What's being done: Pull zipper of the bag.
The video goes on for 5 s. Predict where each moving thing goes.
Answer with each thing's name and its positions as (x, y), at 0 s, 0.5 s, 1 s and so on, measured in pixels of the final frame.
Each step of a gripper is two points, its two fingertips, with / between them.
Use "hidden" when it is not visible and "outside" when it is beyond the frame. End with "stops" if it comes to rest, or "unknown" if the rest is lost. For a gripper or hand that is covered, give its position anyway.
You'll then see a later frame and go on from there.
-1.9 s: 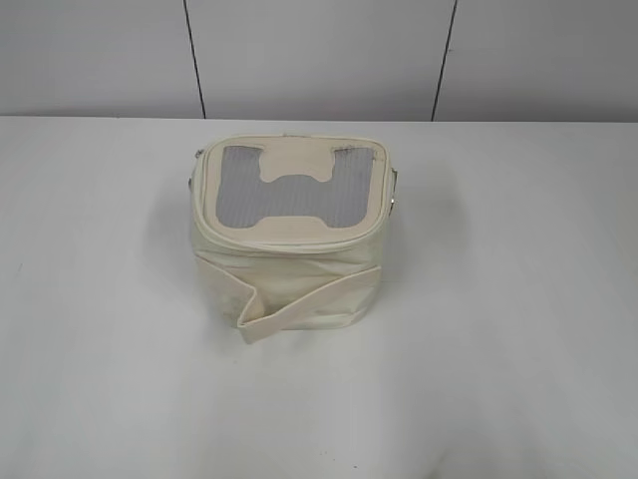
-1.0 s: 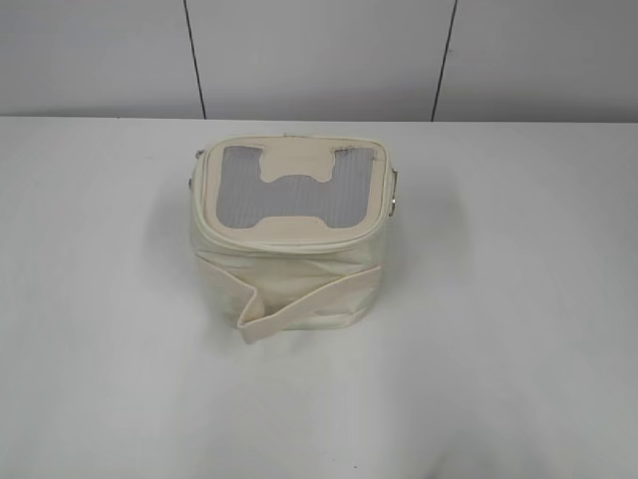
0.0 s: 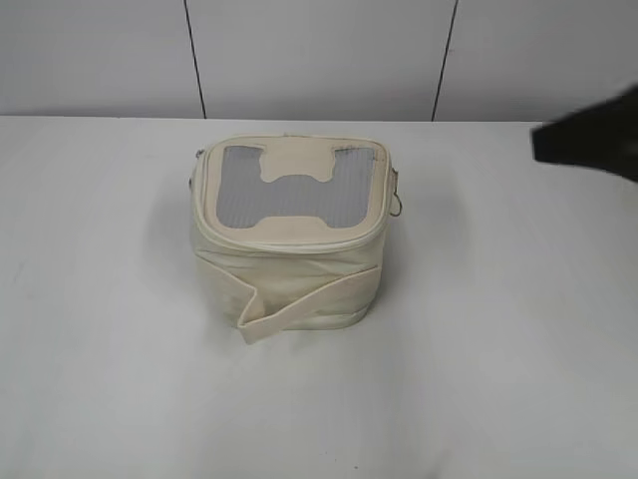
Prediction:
metal ring zipper pull: (194, 170) (194, 170) (193, 170) (189, 170) (189, 170) (189, 170) (190, 169) (189, 168) (178, 189) (192, 217) (253, 245)
left gripper: outside outside outside outside outside outside (190, 187)/(179, 161) (192, 184)/(192, 172) (172, 209)/(174, 200) (183, 239)/(187, 230) (252, 270)/(256, 260)
right gripper: (532, 134)/(535, 157) (371, 120)/(377, 137) (249, 117)/(257, 130) (248, 140)/(257, 153) (249, 140)/(258, 153) (249, 140)/(258, 153) (249, 140)/(258, 153) (250, 140)/(258, 153) (250, 141)/(258, 154) stops

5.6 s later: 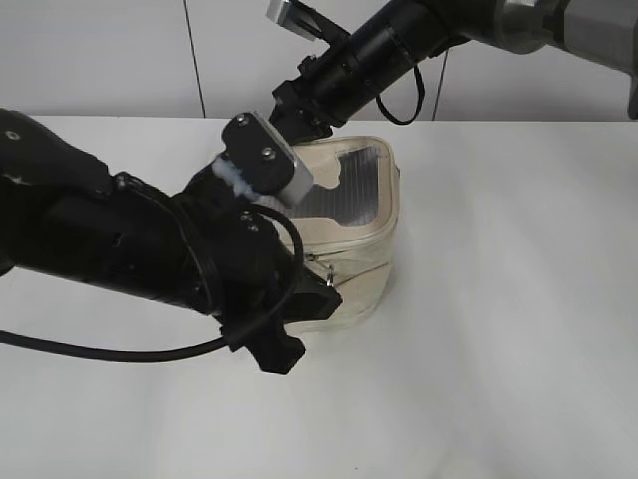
metal ring zipper pull: (325, 278) (300, 281) stops
metal ring zipper pull: (397, 192) (397, 192) (397, 192) hidden hidden hidden hidden hidden hidden hidden (364, 265)
left gripper: (336, 306)/(340, 297) (249, 303)/(255, 292) (266, 100)/(272, 84) (295, 117)/(302, 103) (324, 134)/(331, 122) (353, 151)/(361, 141) stops
right gripper: (259, 141)/(267, 153) (294, 96)/(301, 109) (428, 122)/(431, 137) (425, 145)/(427, 160) (422, 169)/(423, 184) (419, 193)/(419, 208) (407, 198)/(407, 215) (395, 202)/(394, 222) (387, 230)/(388, 250) (379, 258)/(381, 278) (354, 285)/(358, 304)

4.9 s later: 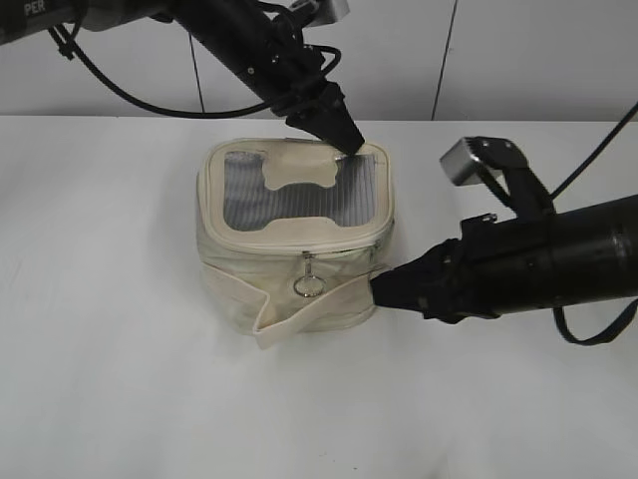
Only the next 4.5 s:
metal ring zipper pull: (309, 278) (279, 277) (284, 284) stops
metal ring zipper pull: (377, 263) (298, 275) (302, 287) stops
left gripper: (354, 153)/(362, 143) (356, 158)/(364, 149) (352, 121)/(360, 109) (280, 33)/(288, 23) outside outside outside outside outside outside
right gripper: (372, 282)/(376, 301) (267, 300)/(273, 320) (331, 313)/(338, 335) (536, 323)/(552, 355) outside outside outside outside outside outside

